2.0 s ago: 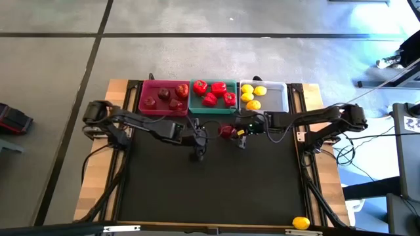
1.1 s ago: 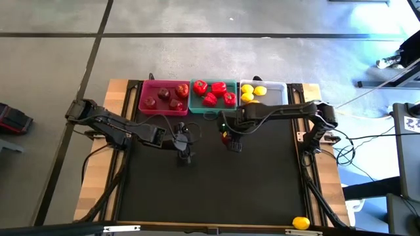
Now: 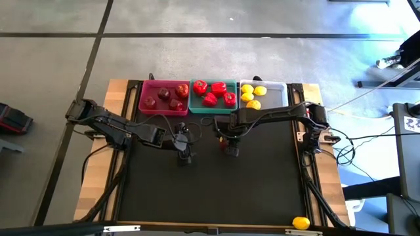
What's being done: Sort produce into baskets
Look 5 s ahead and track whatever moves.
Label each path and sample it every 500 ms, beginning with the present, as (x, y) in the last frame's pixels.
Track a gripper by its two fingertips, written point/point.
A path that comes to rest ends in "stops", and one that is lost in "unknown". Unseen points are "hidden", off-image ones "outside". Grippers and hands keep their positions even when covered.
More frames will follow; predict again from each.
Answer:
dark red apple: (226, 145) (249, 152) (247, 151) (246, 150) stops
left gripper: (196, 154)/(194, 138) (196, 154)/(195, 138) (196, 154)/(195, 138) (197, 154)/(195, 138) (199, 153)/(197, 137) (214, 153)/(212, 136) (234, 152)/(232, 136) (248, 153)/(246, 137) (249, 155)/(247, 139) (247, 157)/(246, 142) (249, 154)/(247, 141)
right gripper: (228, 151)/(225, 139) (249, 159)/(248, 146) (247, 159)/(246, 145) (244, 158)/(244, 142) (241, 153)/(241, 137) (255, 149)/(255, 133) (267, 148)/(267, 133) (269, 150)/(269, 134) (268, 149)/(269, 133) (267, 149)/(268, 133) (265, 147)/(267, 132)

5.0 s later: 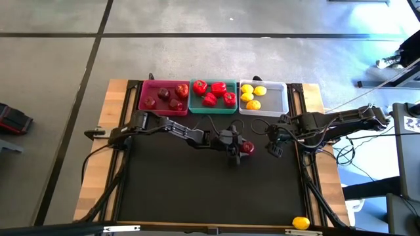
dark red apple: (247, 147) (234, 142) (216, 135) (186, 122) (165, 107) (159, 103) (158, 102) (156, 99) (155, 97) (156, 100) (156, 102)
left gripper: (249, 154)/(247, 141) (237, 148)/(235, 136) (219, 140)/(217, 129) (191, 126)/(184, 116) (172, 109)/(162, 101) (166, 106)/(156, 98) (164, 104)/(154, 96) (163, 102)/(152, 94) (162, 101)/(151, 93) (163, 102)/(150, 93) (173, 103)/(158, 91)
right gripper: (265, 147)/(267, 132) (264, 145)/(266, 130) (262, 143)/(264, 128) (258, 141)/(262, 127) (256, 139)/(262, 125) (254, 140)/(260, 127) (251, 142)/(257, 128) (248, 142)/(256, 128) (248, 143)/(256, 129) (248, 144)/(256, 129) (249, 147)/(256, 132)

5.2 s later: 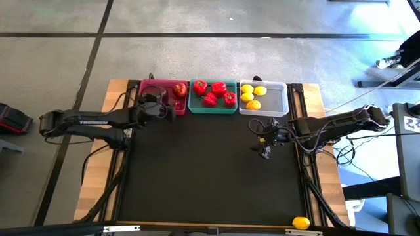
yellow lemon: (301, 223) (301, 223) (301, 223) hidden hidden hidden (303, 214) (299, 207) (295, 204) hidden hidden
left gripper: (178, 103)/(163, 90) (188, 133)/(183, 121) (197, 148)/(194, 135) (199, 151)/(196, 138) stops
right gripper: (250, 148)/(257, 134) (273, 179)/(270, 165) (298, 211)/(284, 201) (306, 219)/(290, 211) (308, 220)/(293, 214) (310, 220)/(295, 213) (310, 217)/(296, 210) (305, 210)/(292, 203) (299, 205)/(287, 197) (298, 201)/(286, 193) (296, 199)/(284, 192)

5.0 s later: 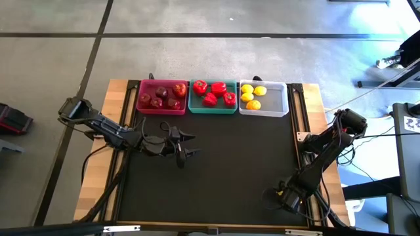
left gripper: (201, 149)/(197, 136) (194, 143)/(190, 128) (188, 128)/(180, 115) (188, 125)/(182, 111) (188, 125)/(182, 111) (186, 124)/(181, 111) (180, 132)/(178, 128) (171, 132)/(171, 130) (169, 128)/(168, 126) stops
right gripper: (296, 199)/(284, 192) (282, 182)/(276, 170) (270, 109)/(270, 98) (268, 104)/(272, 94) (262, 108)/(266, 97) (260, 106)/(265, 93) (253, 101)/(256, 87) (244, 118)/(246, 112) (249, 132)/(249, 127) (255, 140)/(256, 135) (260, 140)/(260, 136)

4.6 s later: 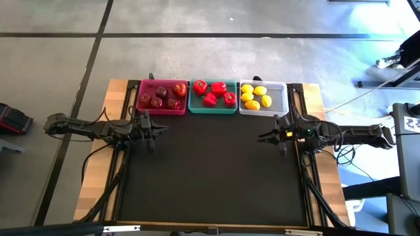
left gripper: (168, 128)/(167, 127) (165, 128)/(164, 127) (165, 133)/(165, 132) (166, 138)/(166, 136) stops

